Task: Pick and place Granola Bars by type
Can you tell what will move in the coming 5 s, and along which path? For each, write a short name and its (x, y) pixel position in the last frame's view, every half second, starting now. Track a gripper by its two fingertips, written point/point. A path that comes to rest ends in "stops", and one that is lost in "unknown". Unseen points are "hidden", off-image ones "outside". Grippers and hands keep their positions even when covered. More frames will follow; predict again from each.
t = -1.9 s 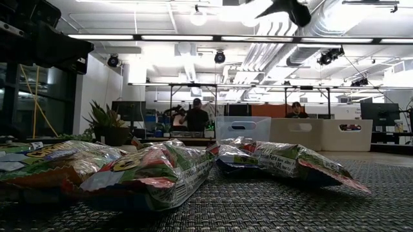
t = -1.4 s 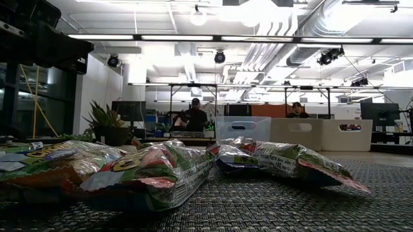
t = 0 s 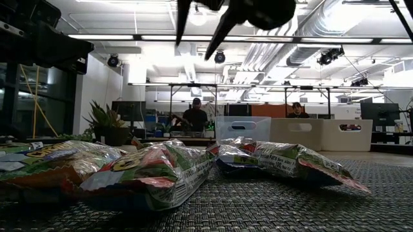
blue granola bar: (235, 160) (235, 160) (235, 160) (235, 160) (235, 160) (232, 159) (228, 157) (214, 118) (200, 41) hidden hidden
red and green granola bar: (297, 164) (297, 164) (297, 164) (297, 164) (298, 165) (293, 165) (290, 166) (287, 165) stops
red and green granola bar: (147, 177) (147, 177) (147, 177) (147, 177) (147, 177) (136, 177) (126, 177) stops
robot's right gripper: (180, 45)/(204, 56) (197, 85)/(223, 90) (205, 115)/(237, 117) (203, 149)/(244, 152) (210, 167)/(245, 169) (213, 168)/(236, 169) (220, 162)/(227, 163) (216, 129)/(221, 130) (197, 42)/(201, 45) outside outside

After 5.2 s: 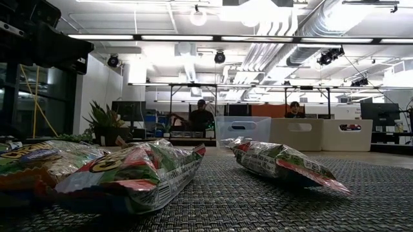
blue granola bar: hidden (299, 11) (328, 60) (328, 103) (328, 121) hidden hidden hidden hidden hidden hidden
robot's right gripper: outside (294, 6)/(296, 6) (323, 57)/(325, 56) (322, 99)/(324, 98) (323, 119)/(325, 119) (321, 132)/(324, 131) (318, 132)/(325, 131) (297, 102)/(306, 101) (238, 38)/(245, 45) outside outside

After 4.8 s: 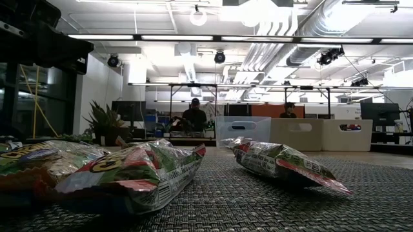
red and green granola bar: (285, 165) (285, 165) (285, 165) (285, 165) (285, 165) (285, 165) (283, 163) (274, 151) (265, 139) (236, 88) (196, 6)
red and green granola bar: (128, 178) (128, 178) (128, 178) (128, 178) (128, 178) (128, 178) (128, 178) (123, 178) (119, 178) stops
robot's right gripper: outside outside/(234, 4) (227, 9)/(245, 34) (230, 48)/(259, 71) (248, 88)/(281, 102) (244, 131)/(277, 140) (244, 164)/(277, 169) (245, 164)/(270, 168) (248, 163)/(260, 165) (220, 95)/(228, 98) (191, 10)/(196, 12)

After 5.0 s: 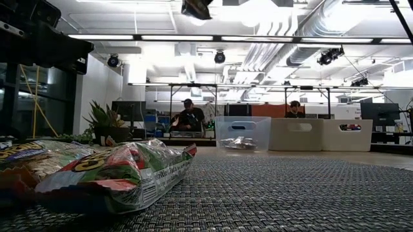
red and green granola bar: (196, 6) (204, 19) (236, 38) (258, 60) (272, 77) hidden hidden hidden hidden hidden hidden
robot's right gripper: (191, 10)/(196, 12) (201, 17)/(205, 18) (235, 36)/(238, 35) (257, 61)/(259, 60) (276, 89)/(277, 88) (283, 123)/(285, 123) (293, 127)/(295, 127) (293, 132)/(298, 131) (286, 113)/(293, 113) (265, 65)/(271, 69) (255, 43)/(260, 51)

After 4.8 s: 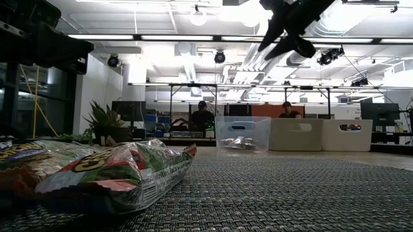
robot's right gripper: (257, 52)/(263, 58) (250, 14)/(255, 26) outside outside outside outside (137, 14)/(171, 34) (110, 64)/(154, 86) (104, 80)/(173, 112) (106, 141)/(179, 165) (119, 161)/(187, 179)

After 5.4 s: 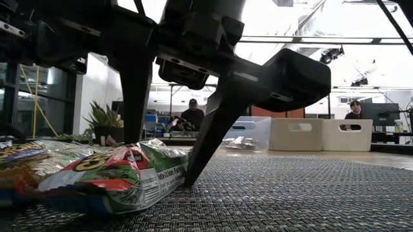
red and green granola bar: (117, 179) (100, 130) (82, 81) (68, 43) hidden hidden hidden hidden hidden (280, 52) (287, 108)
robot's right gripper: (133, 166)/(182, 179) (139, 169)/(174, 178) (128, 140)/(150, 147) (71, 22)/(90, 36) outside outside outside outside outside (274, 50)/(278, 49) (280, 111)/(284, 110)

